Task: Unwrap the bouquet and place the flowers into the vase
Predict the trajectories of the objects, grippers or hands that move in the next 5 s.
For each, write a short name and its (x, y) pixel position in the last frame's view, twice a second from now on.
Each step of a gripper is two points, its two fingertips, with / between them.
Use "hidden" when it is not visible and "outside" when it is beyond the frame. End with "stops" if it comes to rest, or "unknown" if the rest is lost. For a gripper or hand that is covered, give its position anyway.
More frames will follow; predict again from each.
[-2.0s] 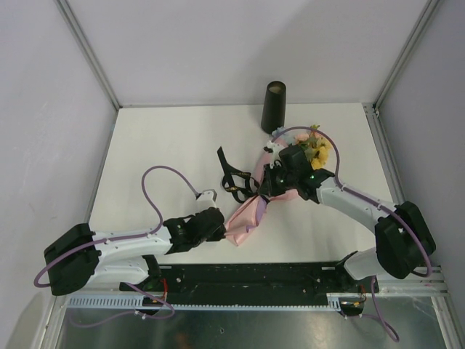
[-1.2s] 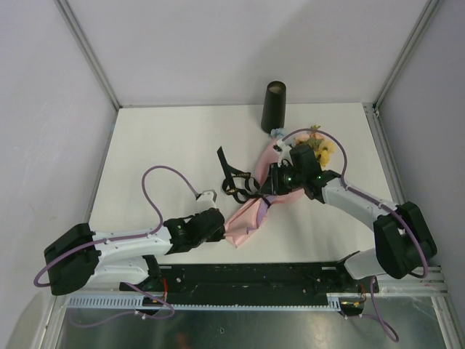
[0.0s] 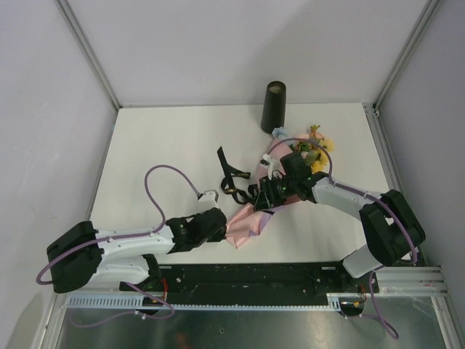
black ribbon: (240, 182) (240, 184) (240, 184) (239, 184) (241, 184) (252, 182) (263, 180) (293, 163) (325, 146) (309, 166) (299, 190)
robot's left gripper: (225, 230)/(225, 230) (225, 230)/(225, 230) (225, 230)/(225, 230) (226, 230)/(226, 230) (226, 230)/(226, 230) (223, 229)/(223, 229) (221, 229)/(221, 229) (216, 228)/(216, 228) (215, 227)/(215, 227) (209, 220)/(226, 220) (217, 170)/(244, 182)
robot's right gripper: (254, 209)/(258, 208) (242, 195)/(246, 194) (254, 206)/(259, 204) (259, 220)/(264, 217) (263, 217)/(263, 217) (271, 188)/(271, 188) (306, 158)/(306, 158) (360, 129)/(360, 129) (391, 87)/(391, 87) (324, 108)/(324, 108) (291, 149)/(291, 149)

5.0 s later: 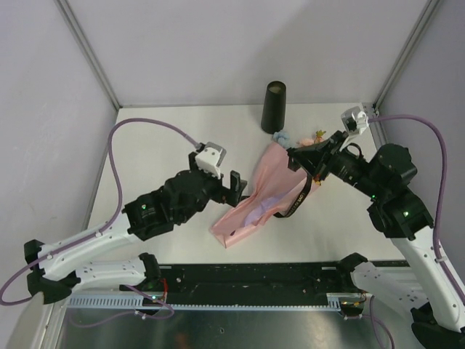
black ribbon: (298, 192) (290, 200) (284, 202) (284, 194) (264, 157) (219, 126) (160, 136) (128, 124) (140, 135) (151, 141) (150, 140)
robot's left gripper: (219, 169)/(246, 182) (261, 168)/(279, 193) (286, 162)/(300, 189) (293, 169)/(293, 169) (258, 108)/(258, 108) (160, 24)/(160, 24) (92, 11)/(92, 11) (70, 25)/(70, 25) (146, 98)/(146, 98) (134, 113)/(156, 104) (173, 116)/(199, 114)
robot's right gripper: (291, 150)/(291, 150) (285, 160)/(285, 160) (288, 157)/(288, 157) (292, 164)/(292, 164) (296, 174)/(309, 168) (295, 182)/(312, 179) (293, 182)/(311, 179) (288, 180)/(308, 178) (290, 179)/(309, 179) (288, 182)/(306, 183) (290, 184)/(304, 192)

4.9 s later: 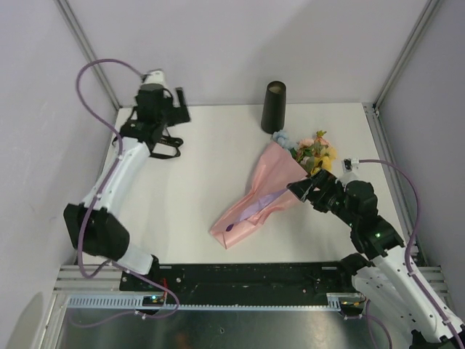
pink and purple wrapping paper: (265, 195) (265, 195) (265, 195) (263, 195) (251, 197) (246, 195) (242, 193) (240, 191) stops
robot's left gripper: (160, 116)/(185, 111) (250, 154)/(271, 173) (268, 182)/(281, 198) (270, 191)/(272, 192) (243, 179)/(243, 179) (216, 173)/(216, 173) (186, 179)/(201, 177) (189, 159)/(211, 156) (242, 173)/(262, 182) (257, 175)/(273, 186) (262, 177)/(266, 180)
robot's right gripper: (289, 185)/(304, 193) (302, 184)/(314, 192) (303, 190)/(317, 199) (301, 192)/(316, 202) (291, 201)/(305, 213) (287, 201)/(299, 213) (283, 189)/(294, 200) (286, 179)/(295, 187) (295, 170)/(307, 179) (307, 170)/(322, 178) (306, 172)/(321, 180)

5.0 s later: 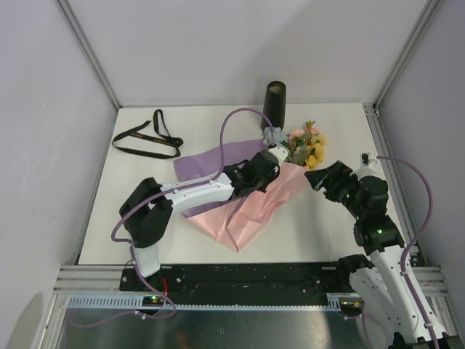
pink and purple wrapping paper: (238, 190) (238, 190) (244, 193) (247, 195) (251, 198) (254, 201) stops
robot's left gripper: (263, 178)/(265, 179) (275, 185)/(275, 185) (303, 218)/(303, 218) (311, 224)/(321, 235) (277, 194)/(297, 209) (226, 161)/(250, 166) (188, 178)/(212, 177) (176, 180)/(201, 181) (171, 179)/(197, 179) stops
robot's right gripper: (307, 172)/(321, 180) (311, 164)/(325, 171) (313, 162)/(328, 169) (305, 179)/(314, 183) (306, 204)/(314, 209) (311, 213)/(320, 219) (280, 189)/(291, 190) (246, 187)/(258, 184) (240, 201)/(251, 197) (232, 224)/(240, 217) (218, 257)/(225, 247)

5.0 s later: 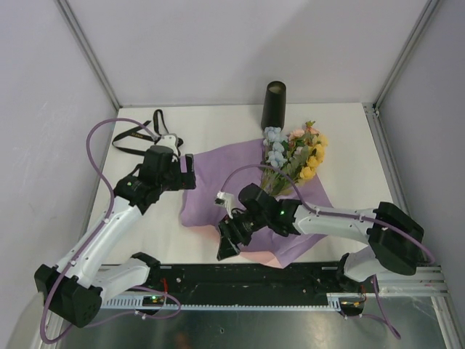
pink and purple wrapping paper: (255, 203) (253, 206) (253, 209) (253, 212) (253, 212) (253, 212) (256, 209) (259, 209) (257, 212) stops
robot's left gripper: (168, 178)/(194, 178) (183, 195)/(206, 191) (184, 218)/(206, 208) (179, 220)/(200, 207) (165, 209)/(185, 195) (177, 206)/(195, 192) (197, 223)/(197, 223) (198, 222)/(198, 222) (164, 180)/(183, 170) (165, 183)/(189, 183) (158, 181)/(184, 181)
robot's right gripper: (217, 258)/(225, 248) (210, 270)/(216, 262) (222, 272)/(227, 267) (223, 265)/(229, 260) (236, 257)/(242, 254) (244, 233)/(250, 232) (263, 183)/(267, 185) (267, 176)/(271, 178) (269, 173)/(274, 175) stops

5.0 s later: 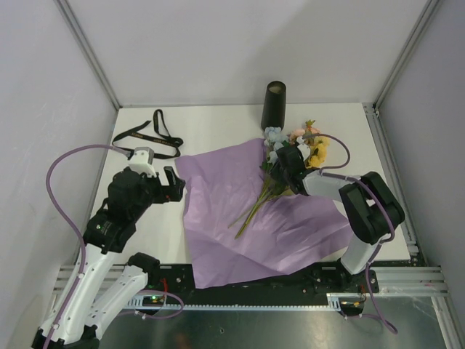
blue flower stem: (268, 168) (266, 167) (261, 154) (264, 118) (294, 59) (320, 15) (304, 19) (289, 44) (284, 62) (293, 62) (302, 62)
robot's right gripper: (269, 171)/(274, 173) (269, 169)/(269, 169) (263, 157)/(263, 157) (261, 137)/(261, 137) (290, 78)/(290, 78) (320, 20)/(320, 20) (298, 31)/(298, 31) (284, 63)/(284, 63) (285, 85)/(294, 85) (270, 133)/(278, 135) (274, 163)/(280, 167)

